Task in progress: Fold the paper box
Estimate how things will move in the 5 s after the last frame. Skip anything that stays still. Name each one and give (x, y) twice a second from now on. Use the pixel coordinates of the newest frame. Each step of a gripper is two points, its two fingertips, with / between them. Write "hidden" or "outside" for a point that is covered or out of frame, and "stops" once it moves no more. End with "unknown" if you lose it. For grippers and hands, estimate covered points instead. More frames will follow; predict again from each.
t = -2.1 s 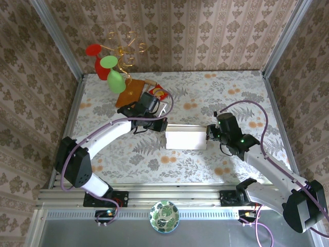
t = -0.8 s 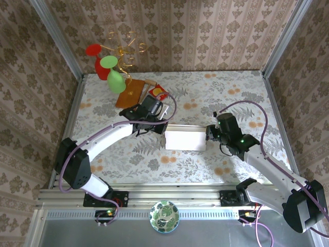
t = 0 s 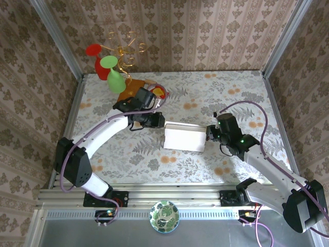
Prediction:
white paper box: (185, 136) (186, 137) (186, 137) (186, 137) (186, 137) (186, 137) (187, 140) (185, 138) (179, 130) (178, 130) (180, 132)
robot's left gripper: (161, 124)/(163, 124) (162, 125)/(166, 125) (163, 124)/(166, 125) (164, 126)/(166, 126) (166, 126)/(166, 126) (166, 127)/(166, 127) (166, 129)/(166, 129) (165, 127)/(165, 128) (159, 117)/(159, 117) (158, 118)/(158, 118) (160, 121)/(160, 121)
robot's right gripper: (208, 128)/(209, 128) (209, 128)/(209, 128) (209, 128)/(209, 128) (209, 128)/(209, 128) (209, 128)/(209, 128) (209, 128)/(209, 128) (209, 128)/(209, 128) (208, 129)/(208, 129) (200, 120)/(200, 120) (197, 123)/(200, 123) (200, 124)/(205, 125)

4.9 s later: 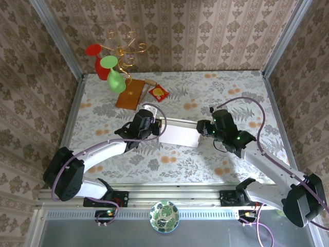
robot's left gripper: (160, 121)/(160, 121) (160, 122)/(160, 122) (159, 122)/(160, 122) (159, 122)/(160, 122) (159, 123)/(160, 123) (157, 127)/(162, 127) (148, 121)/(152, 118) (157, 120)/(161, 116) (159, 126)/(163, 125) (158, 126)/(162, 125) (157, 125)/(159, 125)
robot's right gripper: (199, 124)/(204, 125) (204, 118)/(209, 125) (192, 118)/(194, 135) (191, 118)/(192, 133) (190, 122)/(191, 132) stops

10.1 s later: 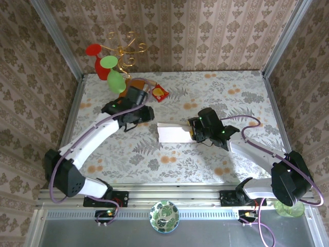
white paper box: (177, 133) (177, 133) (178, 133) (178, 133) (180, 134) (184, 134) (185, 134) (187, 135) (188, 135) (190, 136) (195, 139)
robot's left gripper: (144, 117)/(151, 115) (151, 122)/(157, 117) (155, 126)/(159, 122) (157, 126)/(159, 124) (160, 129)/(160, 129) (164, 131)/(164, 131) (166, 131)/(166, 131) (166, 131)/(166, 131) (167, 131)/(167, 131) (168, 132)/(169, 132) (160, 148)/(163, 148)
robot's right gripper: (190, 123)/(191, 131) (190, 123)/(191, 131) (190, 123)/(191, 131) (190, 123)/(191, 131) (191, 124)/(192, 132) (195, 124)/(197, 134) (200, 120)/(207, 132) (205, 127)/(209, 134) (209, 129)/(210, 132) (211, 131)/(212, 133) (218, 150)/(222, 154)

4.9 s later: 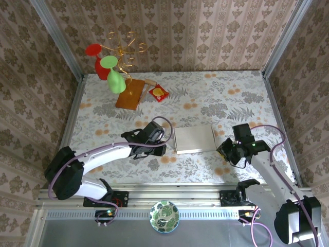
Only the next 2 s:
robot's left gripper: (161, 149)/(164, 149) (120, 122)/(138, 117) (82, 141)/(101, 136) (92, 130)/(110, 126) (95, 123)/(113, 120)
robot's right gripper: (218, 151)/(220, 153) (235, 115)/(252, 127) (231, 124)/(251, 127) (221, 115)/(239, 116) (222, 115)/(240, 117)

